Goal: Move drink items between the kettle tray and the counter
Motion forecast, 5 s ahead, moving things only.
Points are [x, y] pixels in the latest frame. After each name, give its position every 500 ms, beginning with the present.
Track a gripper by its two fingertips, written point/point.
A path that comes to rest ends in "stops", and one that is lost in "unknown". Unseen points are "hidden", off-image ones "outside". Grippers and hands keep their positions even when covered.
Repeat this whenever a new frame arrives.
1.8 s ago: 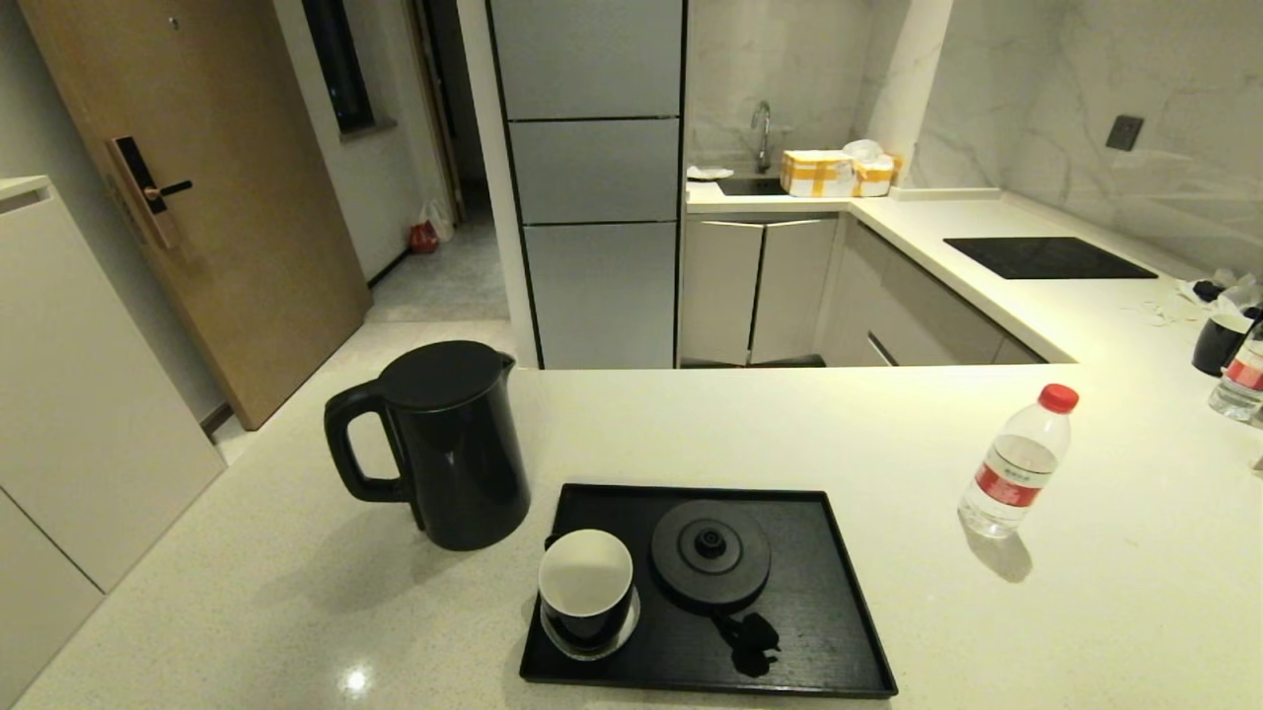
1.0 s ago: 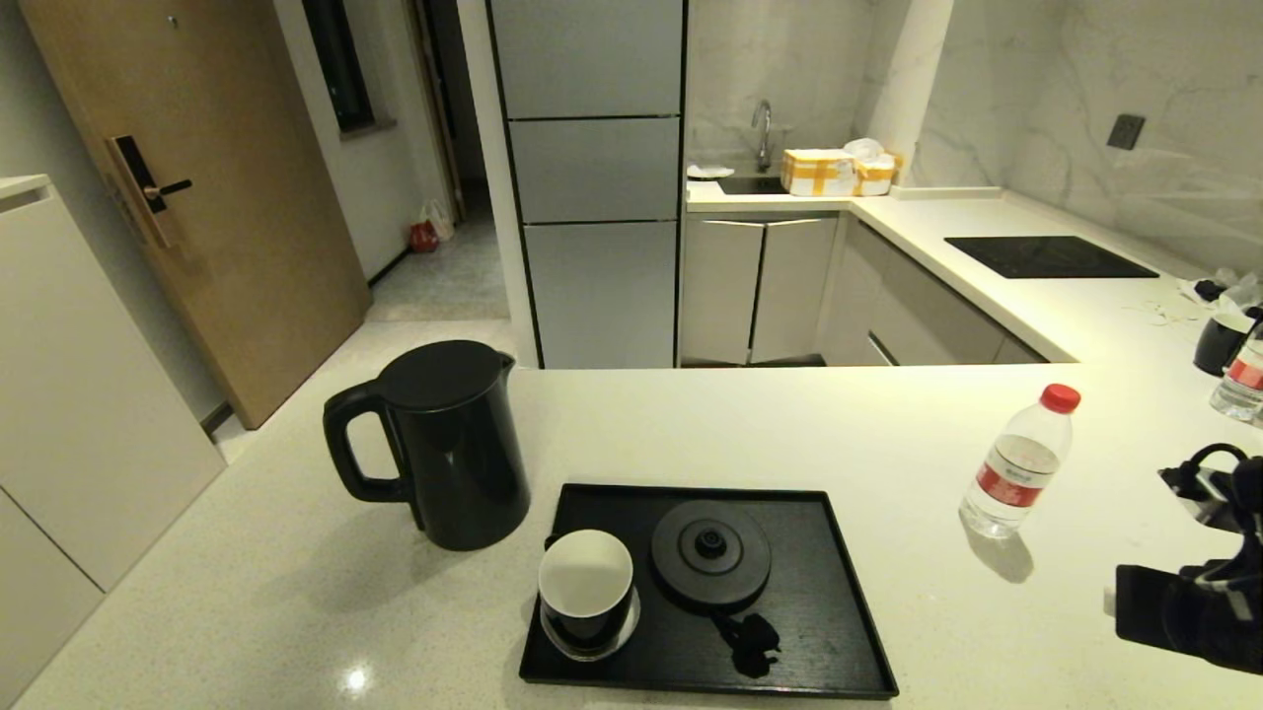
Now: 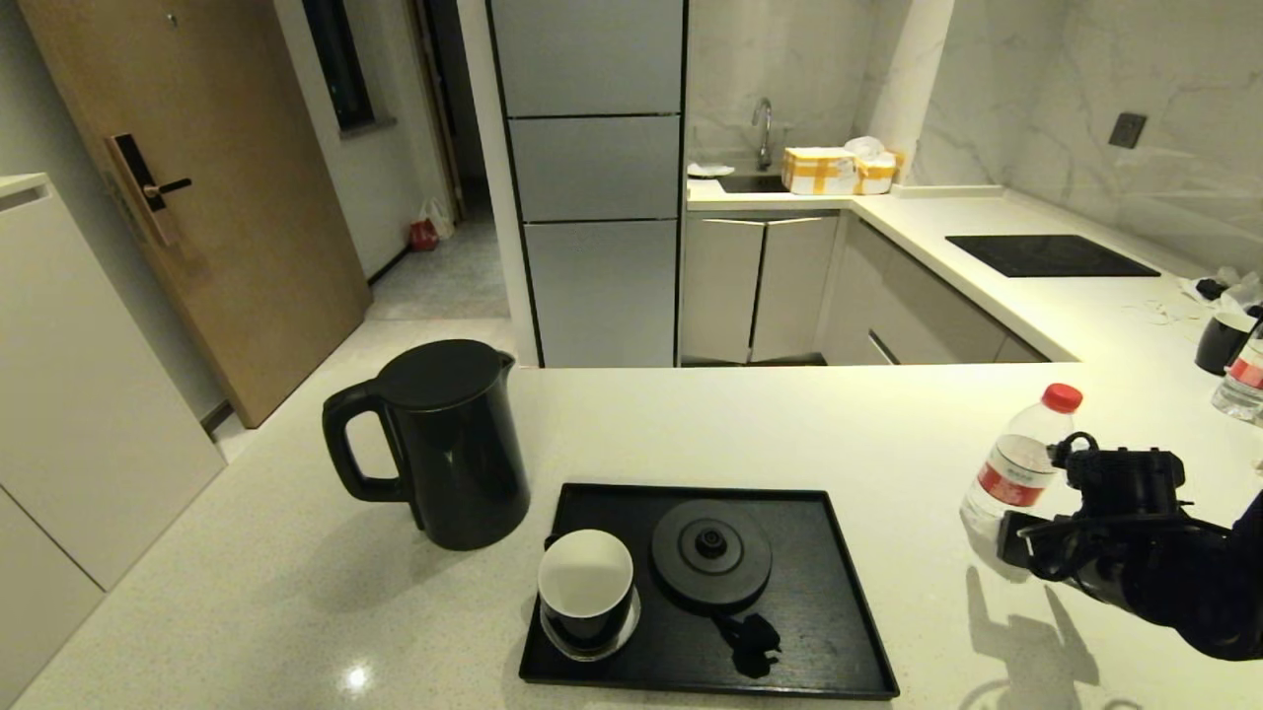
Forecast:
clear water bottle with red cap: [1016, 465] [1018, 464] [1021, 459] [1019, 453] [1018, 458] [973, 459] [873, 448] [824, 467] [833, 499] [851, 529] [856, 542]
robot's right gripper: [978, 509]/[1047, 525] [973, 467]/[1058, 486] [966, 439]/[1054, 453] [959, 425]/[1036, 435] [978, 432]/[1021, 437] [949, 422]/[993, 425] [828, 413]/[873, 409] [787, 442]/[830, 438] [801, 468]/[844, 466] [819, 513]/[864, 509] [821, 522]/[866, 518]

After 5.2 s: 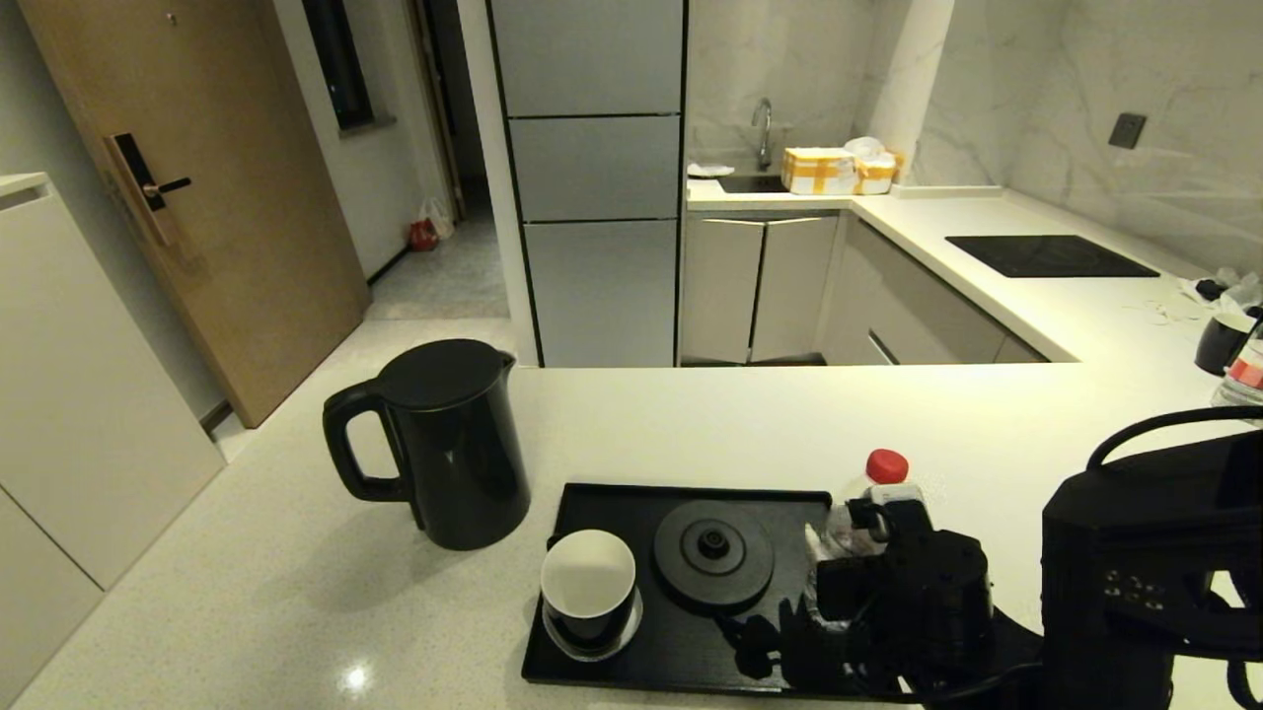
robot's right gripper: [811, 526]/[869, 519] [799, 537]/[880, 525] [816, 536]/[910, 517] [854, 524]/[960, 504] [976, 426]/[1108, 426] outside outside outside outside outside outside

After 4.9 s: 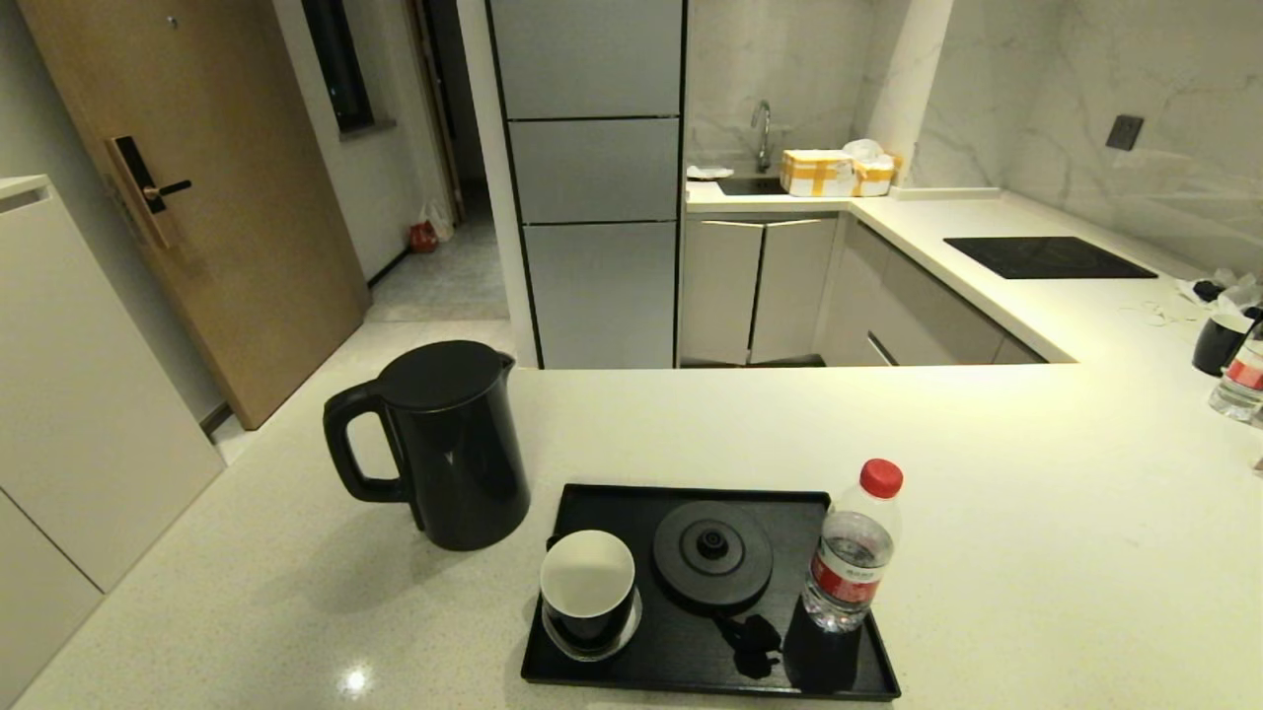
robot's left gripper: outside [10, 624]/[18, 624] [252, 533]/[258, 534] [353, 447]/[357, 447] [317, 461]/[370, 457] [297, 463]/[387, 453] [261, 457]/[364, 441] [253, 447]/[360, 429] [269, 428]/[371, 416] [274, 424]/[371, 414] [286, 422]/[364, 414]

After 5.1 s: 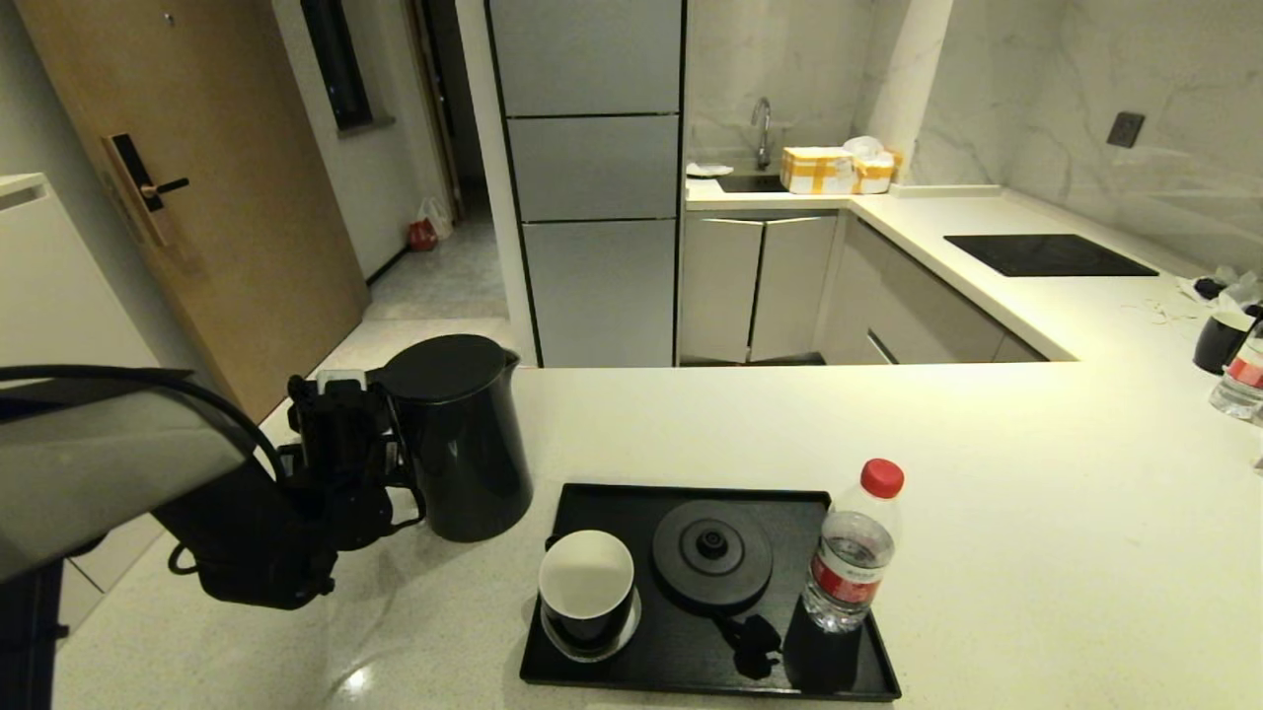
black electric kettle: [444, 436] [424, 428] [422, 428] [420, 429] [423, 406] [451, 363] [531, 345] [631, 358] [703, 380] [725, 427] [736, 450]
robot's left gripper: [295, 420]/[357, 414] [312, 416]/[337, 414] [313, 416]/[338, 414] [312, 409]/[337, 407] [301, 343]/[327, 342] [314, 305]/[341, 304] [406, 265]/[430, 265] [530, 275]/[551, 277] [598, 290]/[619, 293] [617, 326]/[639, 329] [625, 356]/[646, 359]

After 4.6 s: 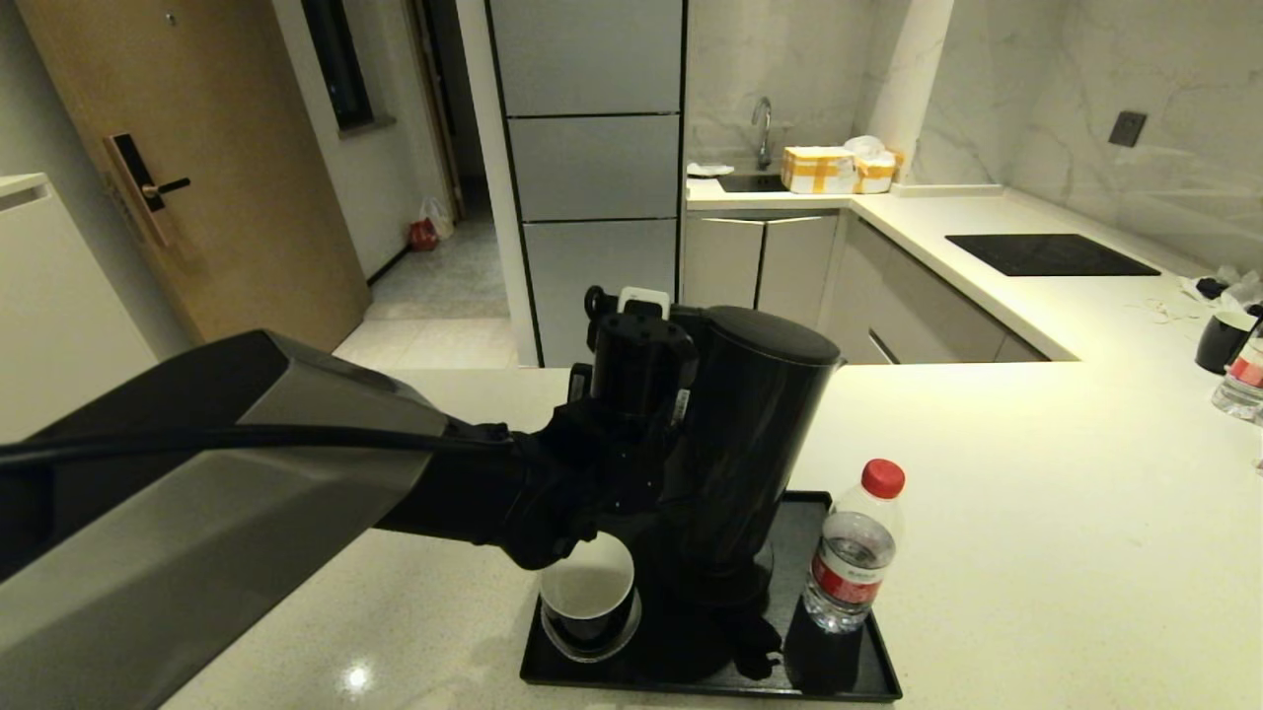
black electric kettle: [728, 438] [738, 453] [749, 467] [750, 472] [748, 477] [746, 481] [743, 481] [732, 480] [721, 478] stops
robot's left gripper: [617, 337]/[639, 340] [627, 358]/[648, 362] [644, 367]/[665, 370] [645, 379]/[666, 383] [639, 397]/[659, 401] [631, 403]/[651, 408] [626, 405]/[646, 409] [619, 425]/[639, 429] [606, 430]/[628, 434] [609, 409]/[630, 414] [608, 415]/[628, 420]

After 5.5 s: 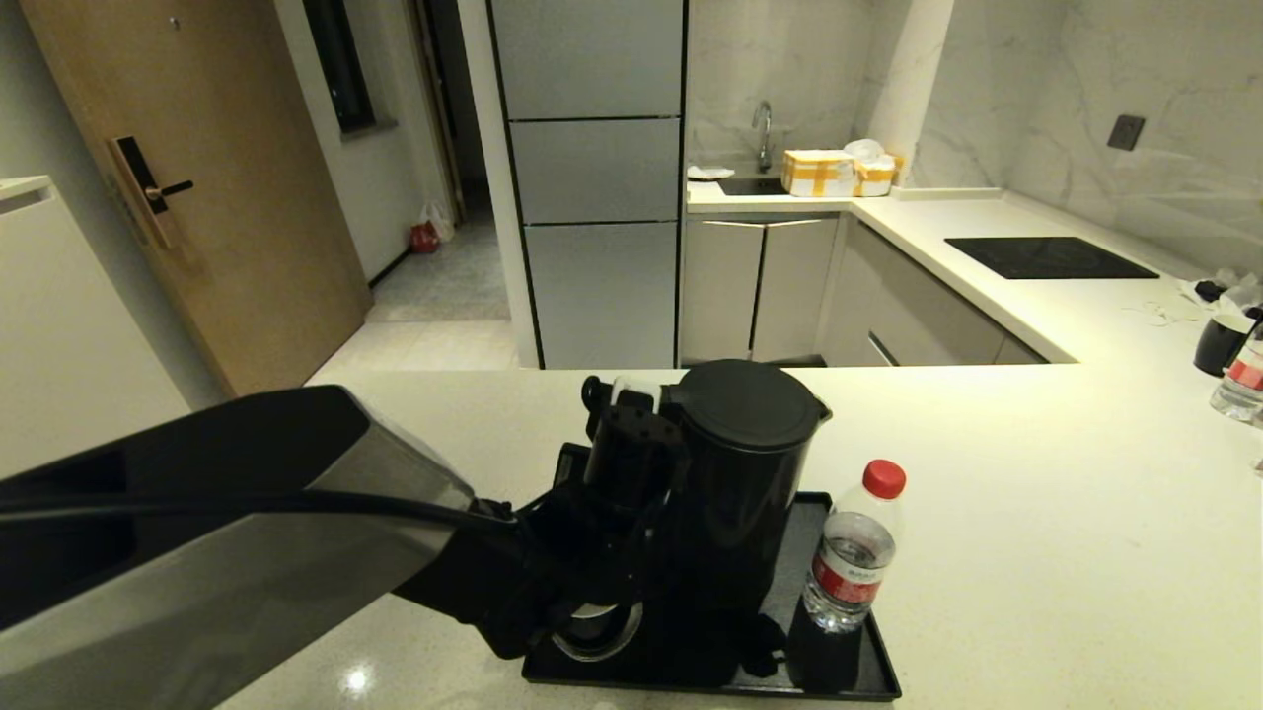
robot's left gripper: [609, 426]/[629, 431] [607, 440]/[627, 445] [608, 438]/[629, 444] [593, 435]/[644, 450] [582, 429]/[655, 448] [575, 427]/[655, 445] [572, 423]/[657, 440] [569, 426]/[654, 440] [574, 429]/[661, 445] [575, 425]/[668, 443] [566, 412]/[671, 432]

